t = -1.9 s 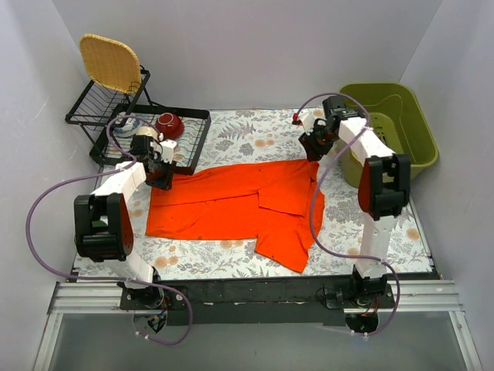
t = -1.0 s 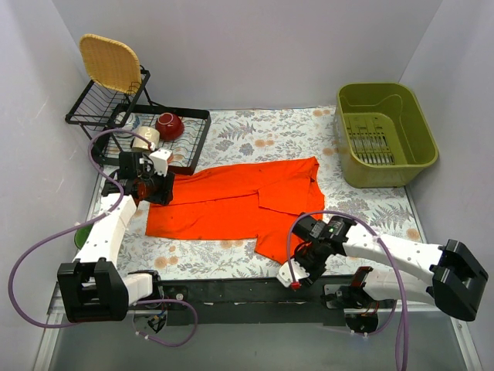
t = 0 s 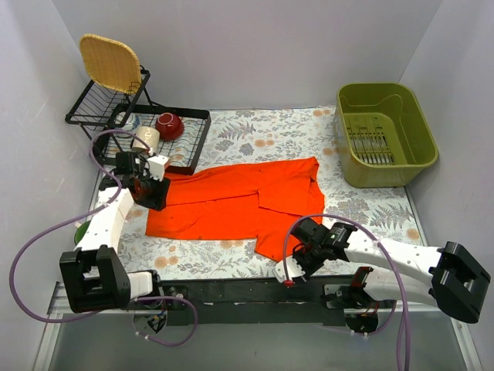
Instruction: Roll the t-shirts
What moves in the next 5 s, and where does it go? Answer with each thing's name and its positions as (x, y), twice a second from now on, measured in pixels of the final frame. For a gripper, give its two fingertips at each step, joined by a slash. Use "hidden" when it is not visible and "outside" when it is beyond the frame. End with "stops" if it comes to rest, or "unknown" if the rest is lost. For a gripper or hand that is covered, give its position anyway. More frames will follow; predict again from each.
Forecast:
orange t-shirt: (245, 207) (245, 207) (245, 207) (245, 207) (245, 206) (244, 203) (242, 198) (242, 193) (241, 191) stops
robot's left gripper: (152, 201)/(164, 205) (137, 226)/(149, 227) (144, 229)/(154, 228) (147, 239)/(154, 239) (149, 240)/(151, 240) (150, 233)/(152, 233) (150, 223)/(151, 223) (147, 206)/(149, 206) (151, 196)/(152, 196) (151, 192)/(153, 192) (143, 183)/(153, 182)
robot's right gripper: (299, 267)/(299, 267) (299, 262)/(299, 262) (300, 259)/(300, 259) (300, 259)/(300, 259) (302, 255)/(302, 255) (315, 239)/(315, 239) (323, 212)/(323, 212) (321, 191)/(321, 191) (316, 174)/(316, 174) (311, 168)/(311, 168) (308, 158)/(312, 148)

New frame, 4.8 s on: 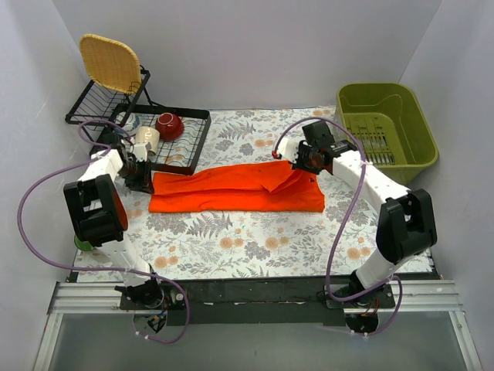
orange t-shirt: (240, 189) (240, 189) (241, 189) (243, 195) (246, 202) (240, 194) (233, 185) (235, 186) (239, 191) (245, 197) (249, 200)
robot's left gripper: (150, 192)/(154, 191) (148, 177)/(158, 177) (161, 200)/(166, 200) (162, 218)/(167, 219) (183, 177)/(191, 180) (190, 205)/(195, 207) (185, 207)/(191, 210) (196, 214)/(198, 215) (213, 232)/(214, 233) (242, 247)/(243, 250) (246, 234)/(247, 237)
robot's right gripper: (308, 165)/(308, 164) (315, 179)/(319, 169) (317, 211)/(320, 203) (324, 215)/(327, 208) (314, 178)/(317, 169) (305, 181)/(307, 176) (279, 146)/(281, 141) (286, 129)/(290, 123) (286, 153)/(287, 150) (270, 136)/(271, 134) (287, 137)/(288, 136)

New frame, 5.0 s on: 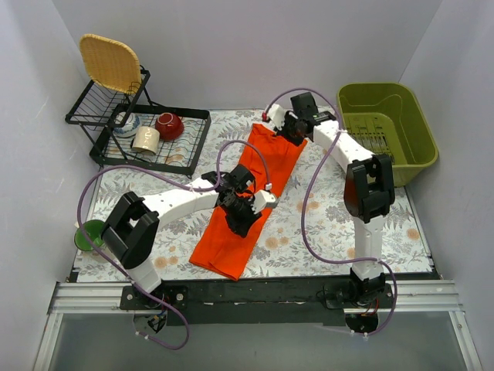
orange t-shirt: (249, 200) (253, 194) (257, 189) stops
robot's left gripper: (245, 235)/(246, 237) (242, 245)/(243, 246) (266, 233)/(267, 234) (245, 196)/(251, 212) (208, 201)/(223, 209) (213, 258)/(224, 254) (218, 260)/(227, 254) (221, 259)/(228, 254) (224, 260)/(229, 256) (226, 258)/(229, 256) (227, 253)/(228, 252)
robot's right gripper: (288, 141)/(288, 140) (288, 158)/(288, 157) (286, 143)/(287, 142) (302, 135)/(308, 125) (297, 209)/(304, 198) (288, 254)/(296, 253) (276, 253)/(284, 256) (271, 253)/(279, 256) (272, 257)/(277, 260) (273, 259)/(276, 261) (277, 255)/(277, 255)

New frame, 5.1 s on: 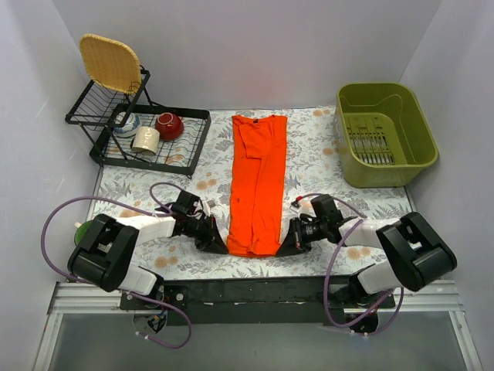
orange t-shirt: (257, 185) (258, 182) (258, 176) stops
robot's left gripper: (227, 252)/(229, 251) (231, 245)/(232, 244) (231, 231)/(232, 231) (230, 220)/(232, 220) (224, 199)/(231, 199) (242, 219)/(245, 233) (244, 226)/(245, 240) (246, 218)/(248, 233) (245, 223)/(245, 225) stops
robot's right gripper: (277, 253)/(277, 253) (278, 245)/(278, 245) (277, 231)/(277, 231) (275, 224)/(275, 224) (286, 198)/(290, 198) (289, 191)/(293, 186) (290, 195)/(294, 189) (290, 198)/(294, 193) (290, 211)/(293, 201) (275, 246)/(276, 221) (268, 243)/(270, 218)

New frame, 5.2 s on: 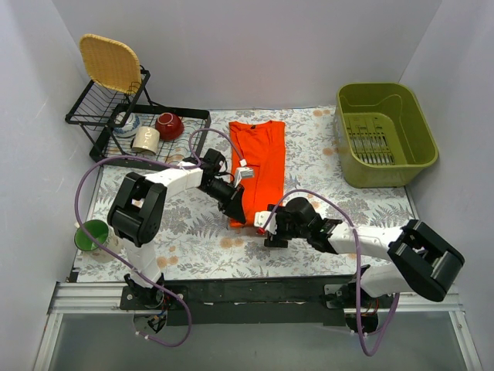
orange t-shirt: (257, 175) (257, 175) (257, 175) (257, 175) (257, 175) (257, 175) (257, 175) (258, 176) (258, 176) (258, 184) (259, 191)
robot's left gripper: (246, 222)/(246, 222) (245, 224)/(246, 224) (245, 224)/(245, 225) (238, 222)/(243, 228) (235, 209)/(242, 230) (241, 215)/(245, 234) (243, 221)/(245, 230) (241, 225)/(242, 239) (242, 228)/(242, 232) (246, 234)/(246, 236) (248, 242)/(248, 244)
robot's right gripper: (267, 236)/(270, 214) (262, 229)/(263, 213) (263, 228)/(263, 214) (264, 220)/(264, 219) (266, 220)/(266, 220) (266, 221)/(266, 221) (268, 223)/(268, 223) (267, 223)/(267, 222) (267, 225)/(267, 225) (271, 231)/(271, 231) (280, 242)/(280, 242)

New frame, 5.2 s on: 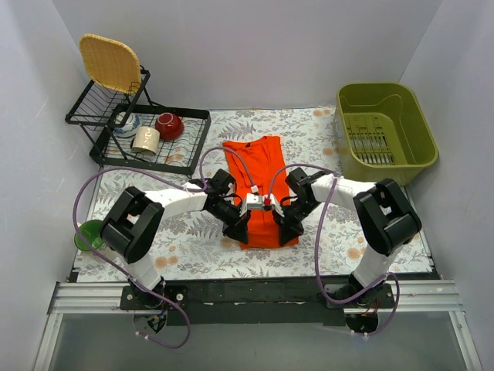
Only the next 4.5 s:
orange t-shirt: (260, 193) (259, 189) (258, 187) (258, 185) (257, 183) stops
robot's left gripper: (247, 242)/(247, 243) (245, 232)/(245, 233) (243, 231)/(243, 233) (238, 226)/(239, 230) (237, 209)/(240, 221) (246, 221)/(247, 238) (249, 222)/(248, 236) (250, 222)/(250, 237) (249, 221)/(249, 233) (248, 220)/(249, 231)
robot's right gripper: (280, 243)/(280, 243) (278, 237)/(278, 237) (274, 226)/(274, 226) (275, 227)/(275, 227) (273, 226)/(273, 226) (272, 224)/(272, 224) (278, 208)/(279, 207) (293, 227)/(290, 201) (283, 225)/(279, 201) (280, 222)/(274, 203)

